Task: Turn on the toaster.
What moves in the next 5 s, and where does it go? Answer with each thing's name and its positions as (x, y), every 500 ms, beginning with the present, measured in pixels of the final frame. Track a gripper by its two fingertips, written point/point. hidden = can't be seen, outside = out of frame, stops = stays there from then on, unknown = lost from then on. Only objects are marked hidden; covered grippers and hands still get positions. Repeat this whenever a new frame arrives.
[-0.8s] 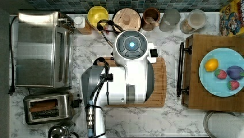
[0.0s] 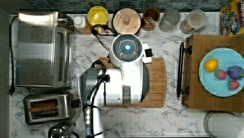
gripper: (124, 66)/(120, 64) (111, 76)/(108, 75) (95, 84)/(91, 83) (86, 98)/(83, 98) (74, 104)/(70, 104) (74, 103)/(70, 104) (76, 103)/(73, 103) (78, 102)/(75, 102) (81, 101)/(77, 101) (81, 101)/(78, 101) (82, 100)/(78, 100)

